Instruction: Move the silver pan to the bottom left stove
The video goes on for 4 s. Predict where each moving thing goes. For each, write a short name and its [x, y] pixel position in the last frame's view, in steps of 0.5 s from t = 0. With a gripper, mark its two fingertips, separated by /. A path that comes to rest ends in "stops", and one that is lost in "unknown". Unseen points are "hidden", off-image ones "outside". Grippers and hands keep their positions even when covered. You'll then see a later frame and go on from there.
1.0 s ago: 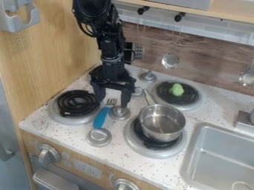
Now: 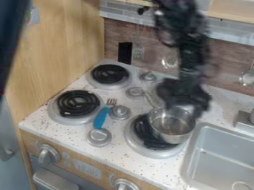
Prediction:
silver pan: [171, 124] [171, 123] [168, 122] [161, 121] [134, 112] [104, 101] [87, 92] [82, 94] [70, 102]
black robot gripper: [169, 109]/[194, 118] [175, 117]/[199, 130] [178, 127]/[193, 136] [174, 129]/[180, 137] [146, 120]/[151, 127] [114, 109]/[118, 115] [94, 101]/[98, 108] [88, 103]/[92, 110] [79, 109]/[83, 116]

